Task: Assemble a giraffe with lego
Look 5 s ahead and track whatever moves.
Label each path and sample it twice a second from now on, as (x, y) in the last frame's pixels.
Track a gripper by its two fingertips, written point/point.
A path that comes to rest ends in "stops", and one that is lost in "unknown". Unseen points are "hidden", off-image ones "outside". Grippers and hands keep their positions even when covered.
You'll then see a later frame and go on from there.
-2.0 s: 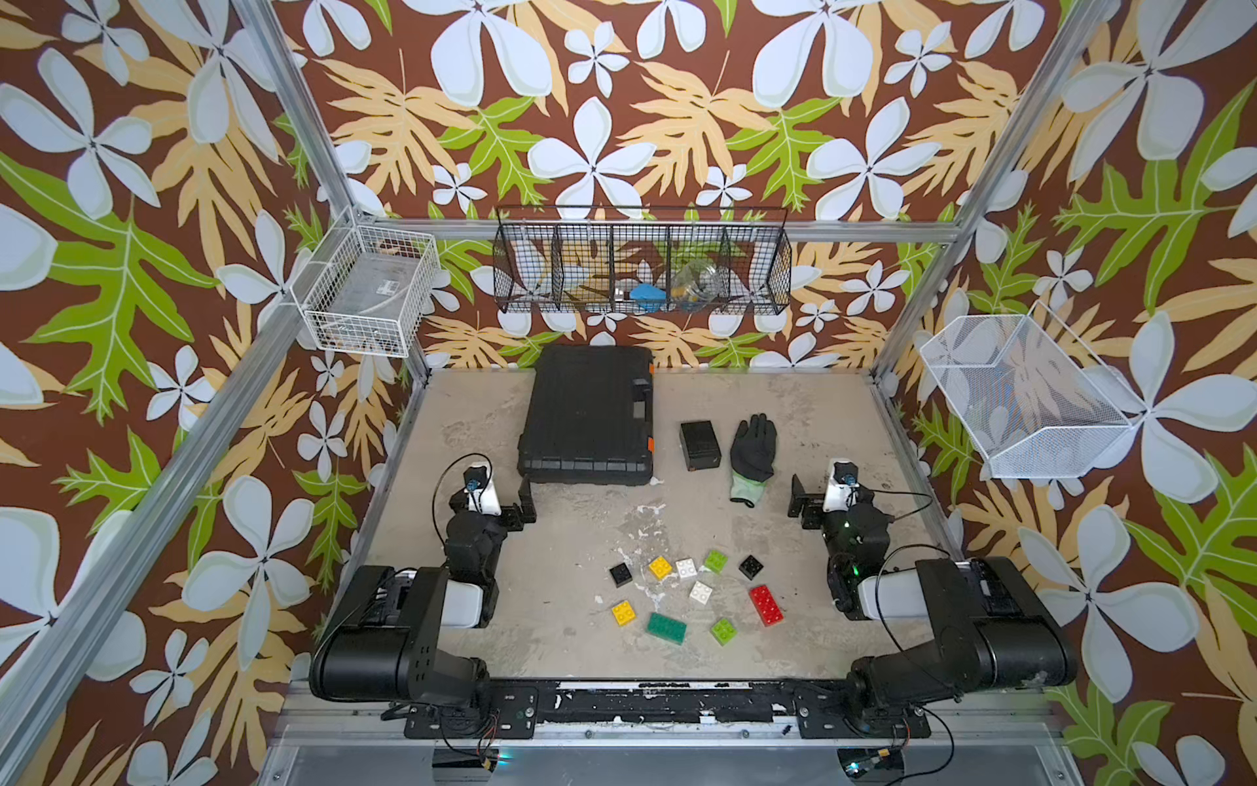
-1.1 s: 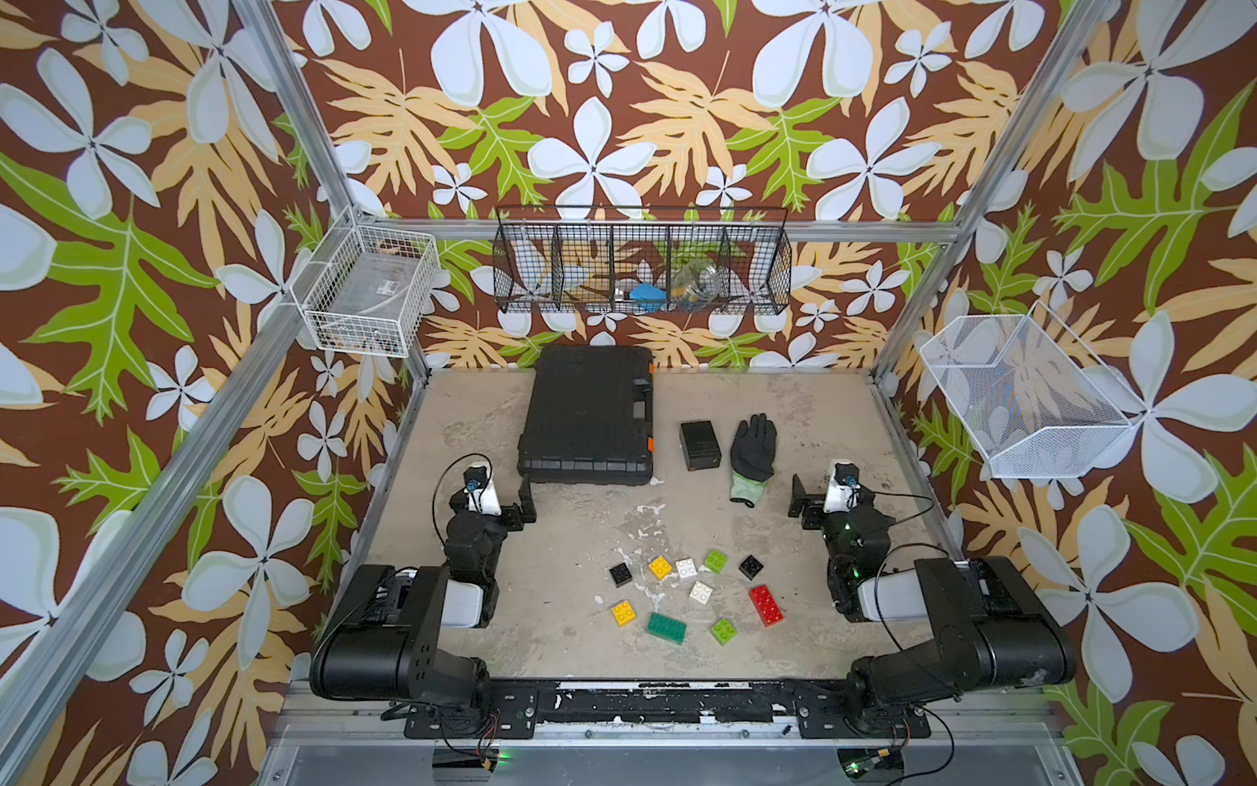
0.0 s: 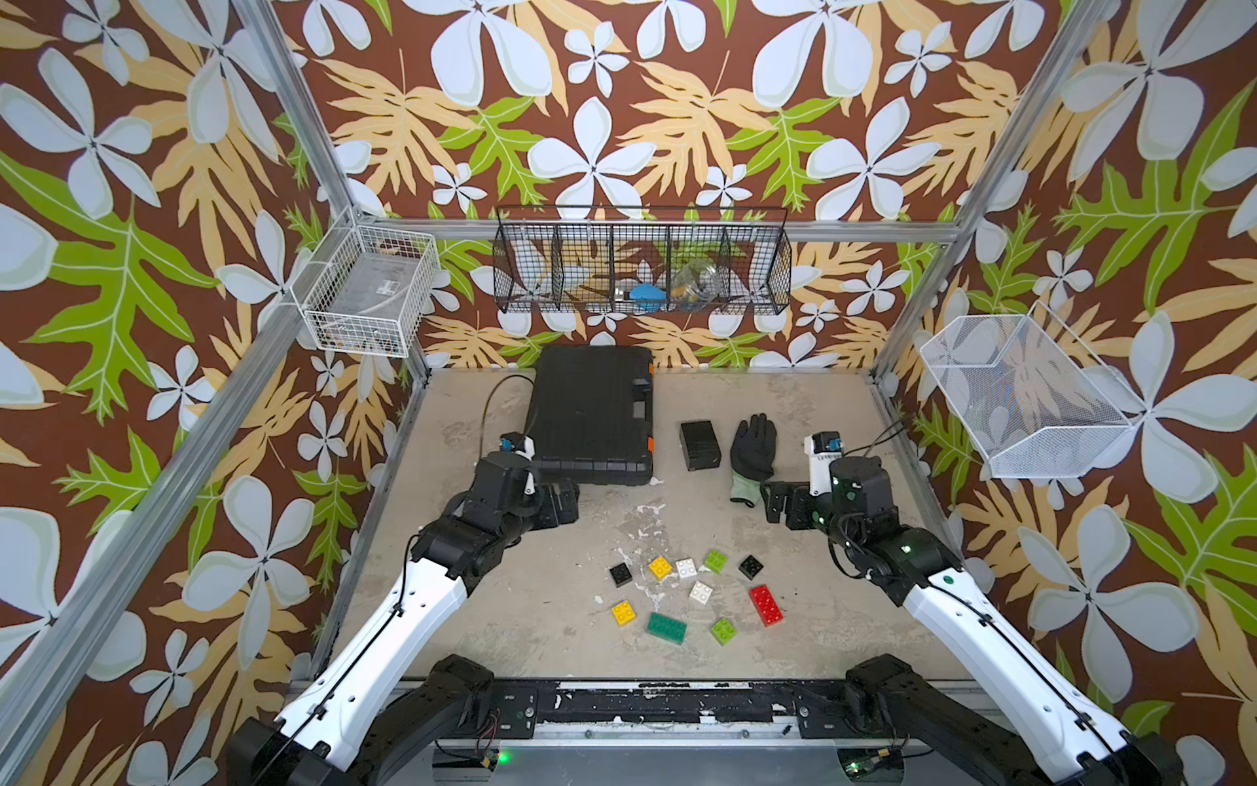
robot's left gripper: (529, 497)/(578, 489) (580, 553)/(634, 550) (597, 577)/(645, 570) (604, 575)/(641, 570) (613, 574)/(636, 571) (610, 570)/(627, 567) (611, 607)/(630, 609) stops
robot's right gripper: (762, 486)/(812, 485) (758, 509)/(806, 505) (751, 517)/(798, 512) stops

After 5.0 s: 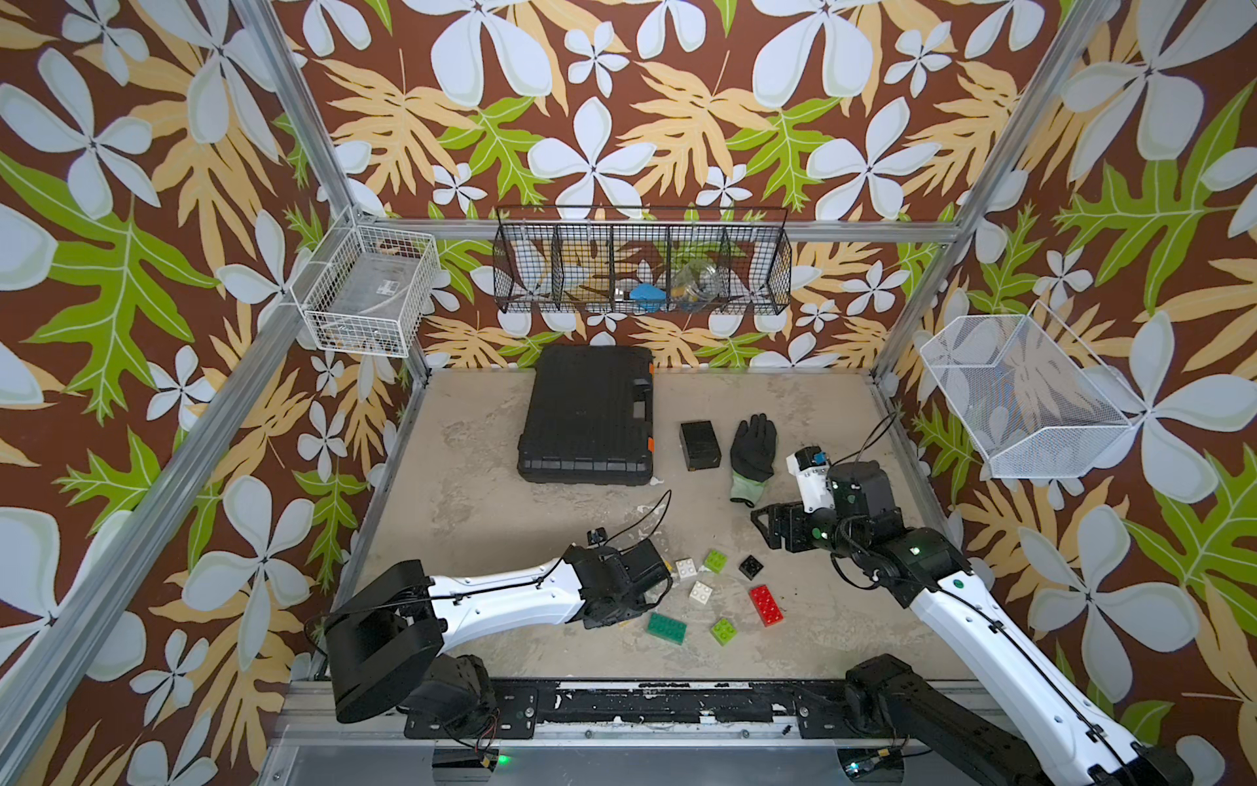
robot's left gripper: (612, 607)/(630, 601) (616, 606)/(633, 601) (616, 609)/(633, 602) (616, 613)/(633, 605) (617, 614)/(634, 606) (623, 597)/(641, 593) (609, 587)/(633, 583) (576, 577)/(615, 574) (566, 567)/(608, 569) stops
robot's right gripper: (752, 516)/(789, 511) (752, 516)/(790, 511) (751, 513)/(789, 506) (746, 510)/(785, 501) (747, 510)/(786, 498) (746, 506)/(787, 493) (746, 508)/(794, 501) (699, 568)/(747, 561) (680, 590)/(723, 590) (677, 593)/(711, 595) (690, 597)/(712, 598)

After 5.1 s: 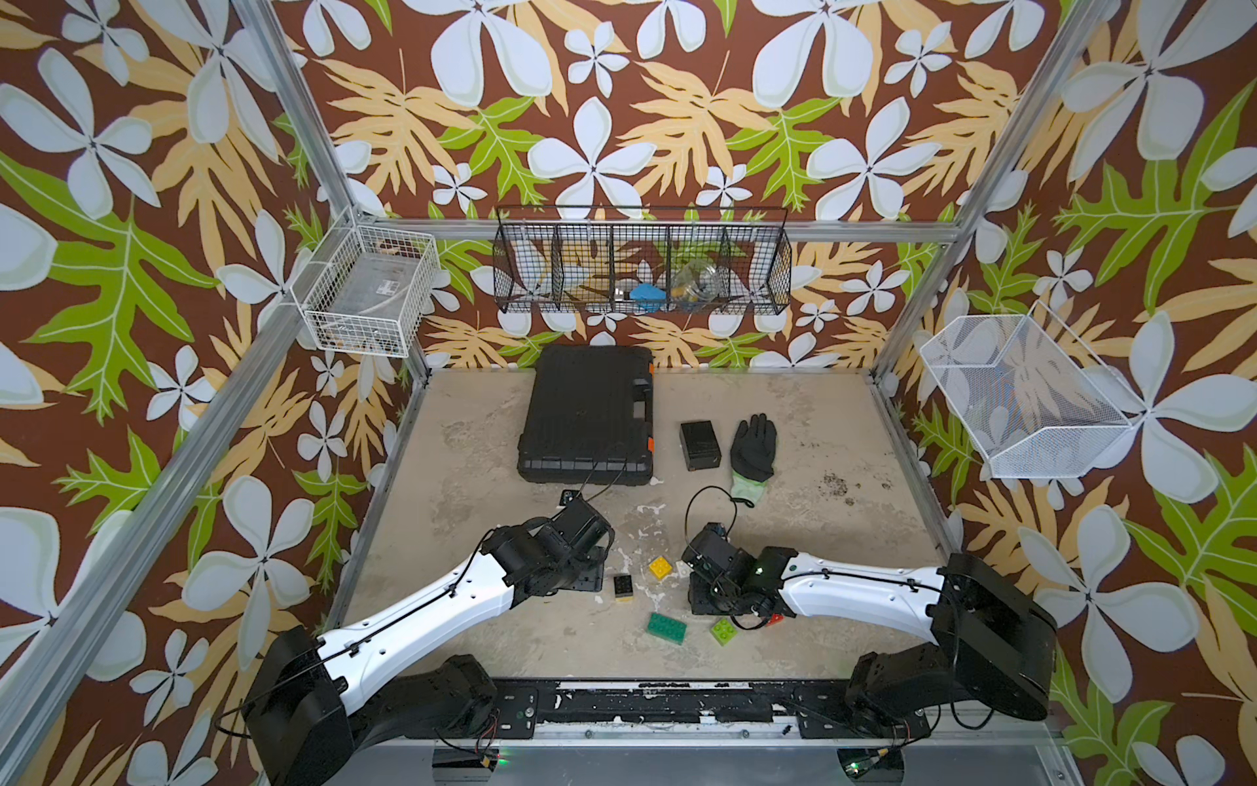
small white lego brick: (685, 568) hidden hidden (670, 470) stops
robot's right gripper: (690, 597)/(711, 597) (685, 589)/(701, 588) (700, 548)/(705, 549) (709, 548)/(742, 555) (734, 565)/(774, 580) (735, 558)/(762, 570) (733, 560)/(753, 568) (736, 554)/(752, 559) (720, 565)/(736, 569) stops

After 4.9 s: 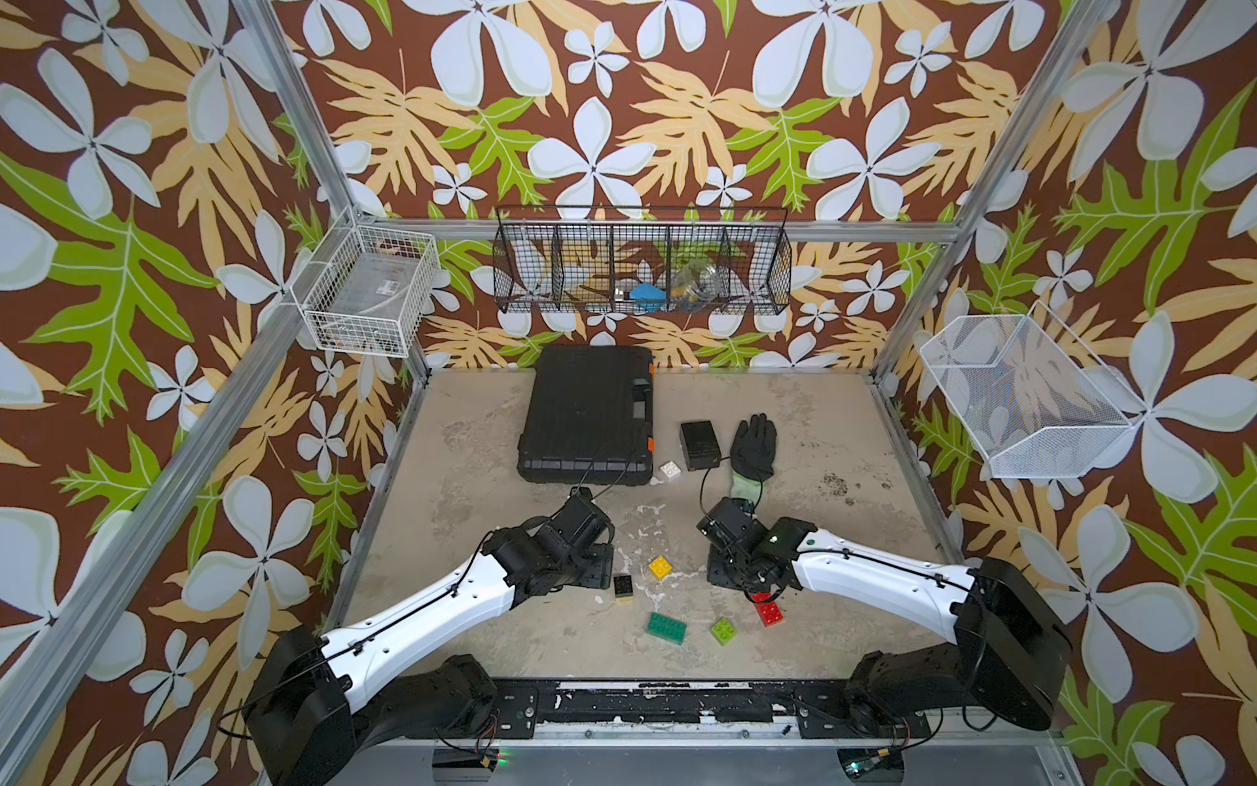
robot's left gripper: (571, 559)/(610, 564) (571, 559)/(610, 564) (571, 559)/(610, 564) (571, 558)/(610, 563) (571, 553)/(614, 559) (585, 593)/(630, 604) (634, 621)/(686, 641) (650, 622)/(700, 641) (651, 624)/(685, 636) (661, 589)/(698, 598) (623, 561)/(658, 559)
robot's right gripper: (715, 571)/(732, 574) (715, 568)/(731, 572) (713, 568)/(730, 572) (709, 568)/(738, 574) (708, 540)/(751, 551) (737, 587)/(783, 606) (748, 571)/(794, 589) (758, 562)/(803, 576) (762, 558)/(806, 571) (759, 543)/(802, 554) (755, 524)/(799, 527)

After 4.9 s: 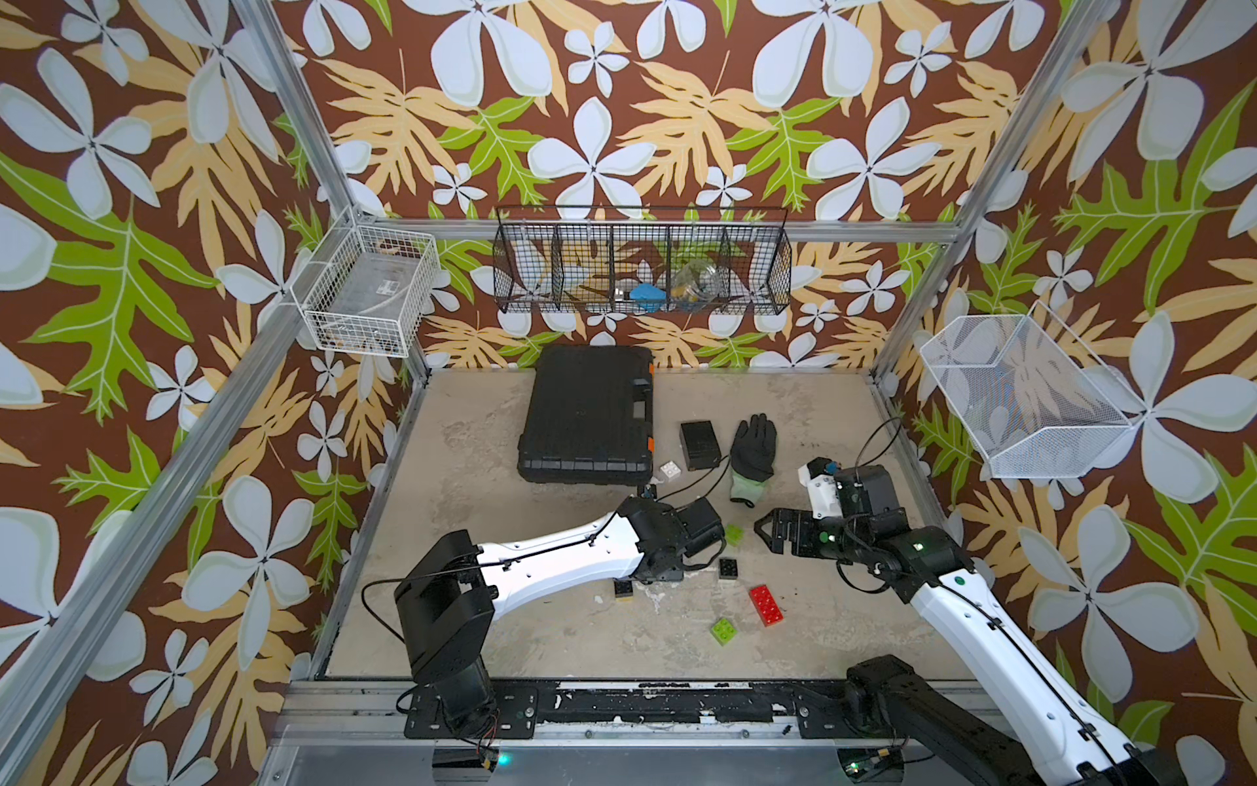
small yellow lego brick: (623, 591) (623, 591) (623, 591) (623, 591) (623, 591) hidden hidden hidden hidden hidden (694, 576)
robot's left gripper: (628, 564)/(664, 563) (607, 567)/(642, 564) (610, 577)/(645, 573) (613, 581)/(648, 578) (618, 583)/(653, 581) (615, 586)/(650, 583) (616, 586)/(651, 584) (614, 593)/(649, 590) (631, 578)/(667, 577) (677, 567)/(713, 569) (698, 564)/(734, 568)

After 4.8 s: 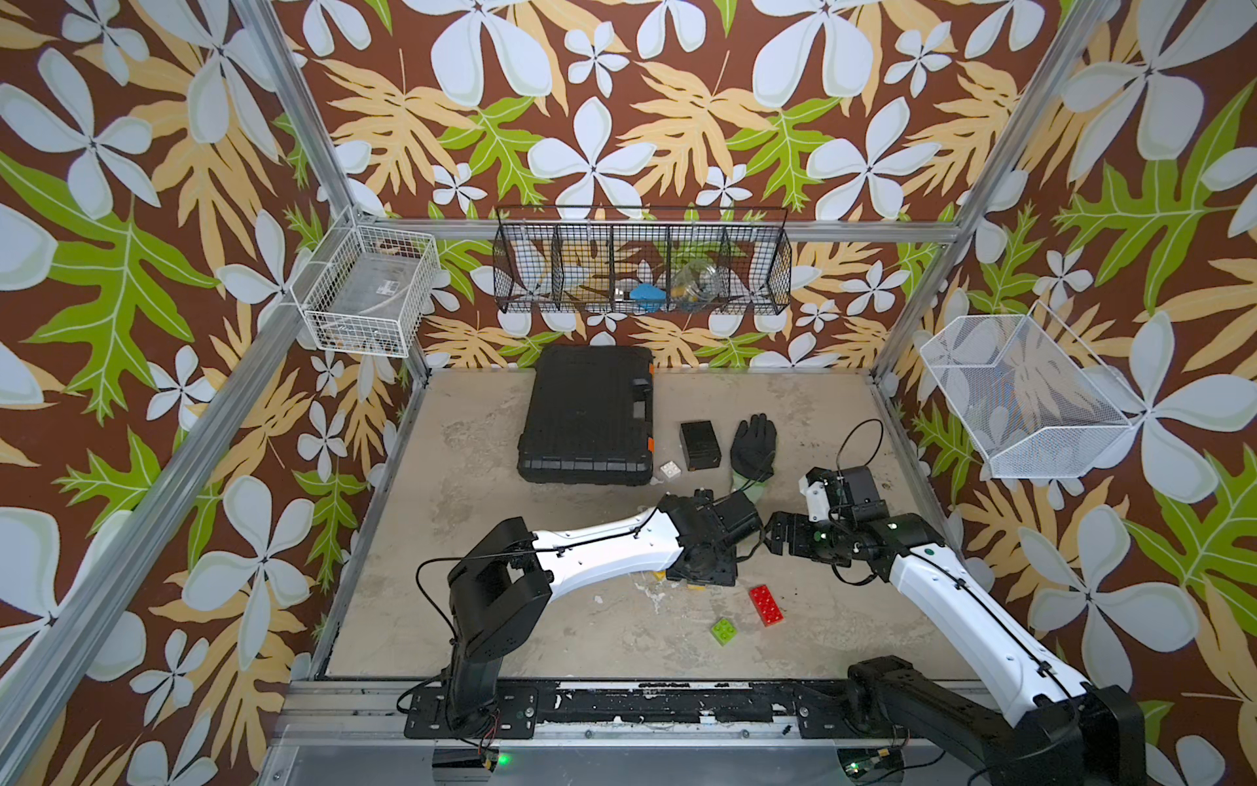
robot's right gripper: (761, 535)/(807, 545) (762, 531)/(808, 540) (761, 527)/(807, 536) (762, 526)/(808, 535) (762, 524)/(809, 533) (764, 515)/(811, 523) (777, 494)/(829, 499) (778, 493)/(831, 496) (781, 499)/(834, 502) stops

